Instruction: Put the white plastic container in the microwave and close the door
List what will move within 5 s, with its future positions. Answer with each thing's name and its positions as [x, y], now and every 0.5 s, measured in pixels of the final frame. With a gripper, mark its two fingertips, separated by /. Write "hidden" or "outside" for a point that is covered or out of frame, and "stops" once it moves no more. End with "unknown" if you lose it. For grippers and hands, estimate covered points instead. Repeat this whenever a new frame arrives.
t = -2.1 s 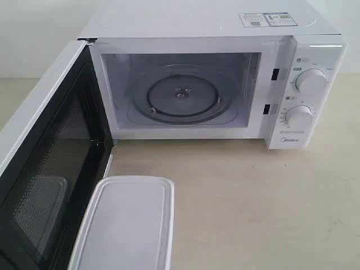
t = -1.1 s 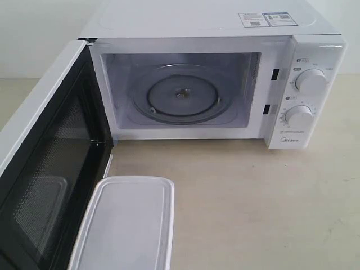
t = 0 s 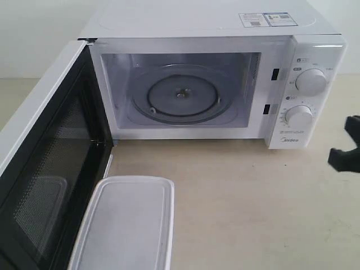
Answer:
white plastic container: [126, 229] [126, 229] [126, 229] [126, 229] [126, 229] [126, 229] [124, 228] [122, 228] [127, 219] [138, 195] [152, 167]
robot's right gripper: [345, 121]/[345, 121] [234, 181]/[234, 181] [202, 233]/[202, 233] [183, 209]/[183, 209] [181, 236]/[181, 236] [157, 241]/[175, 252] [155, 232]/[166, 240] [157, 235]/[163, 239] [167, 225]/[168, 226] [183, 203]/[184, 204] [189, 166]/[190, 168]

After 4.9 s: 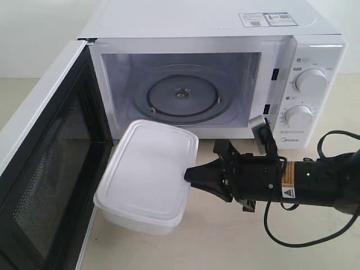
white plastic container: [147, 177] [171, 127] [183, 100] [186, 92] [186, 88] [185, 85] [181, 84] [177, 84] stops
robot's right gripper: [186, 175]/[187, 177] [202, 137]/[203, 138] [200, 119]/[200, 121] [188, 86]/[188, 88] [195, 76]/[196, 78] [194, 87]/[195, 89] [181, 81]/[182, 84] [173, 73]/[175, 78] [159, 97]/[159, 97] [163, 104]/[163, 104] [160, 108]/[160, 108]

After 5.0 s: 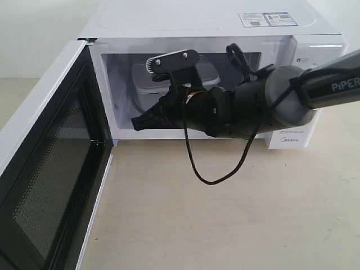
microwave door: [49, 169] [49, 169] [49, 169] [49, 169] [48, 169] [48, 168] [48, 168] [59, 170] [77, 172] [94, 174] [143, 166]
robot's left gripper: outside outside outside outside outside outside outside outside [28, 160]/[30, 161] [66, 140]/[67, 140] [115, 131]/[116, 131]
robot's right gripper: [160, 108]/[160, 108] [164, 128]/[164, 128] [179, 150]/[179, 150] [180, 158]/[180, 158] [180, 158]/[180, 158] [180, 158]/[180, 158] [182, 171]/[182, 171] [182, 171]/[182, 171] [190, 127]/[190, 127] [221, 110]/[221, 110] [228, 148]/[228, 148]

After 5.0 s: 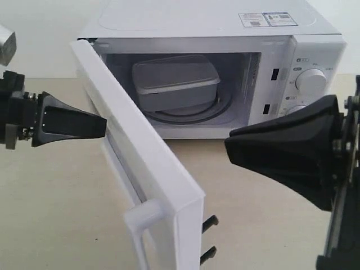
microwave door: [143, 166] [168, 145] [174, 134] [179, 119] [182, 106] [182, 101] [183, 100] [183, 98] [183, 97] stops
robot's left gripper: [115, 131]/[116, 131] [129, 76]/[130, 75] [131, 90]/[131, 90] [41, 95]/[43, 97] outside stops
robot's right gripper: [228, 148]/[228, 148] [230, 161]/[230, 161] [216, 139]/[216, 139] [225, 107]/[225, 107] [241, 81]/[241, 81] [253, 67]/[253, 67] [262, 52]/[262, 52] [262, 60]/[262, 60] [254, 72]/[254, 72] [254, 68]/[254, 68] [290, 103]/[290, 103]

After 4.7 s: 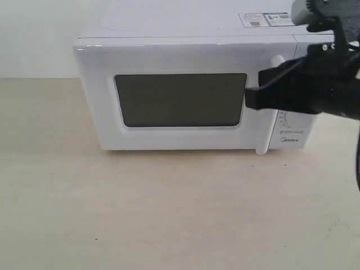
robot's right gripper: [263, 76]/[263, 76] [303, 106]/[303, 106] [339, 90]/[339, 90] outside outside outside stops

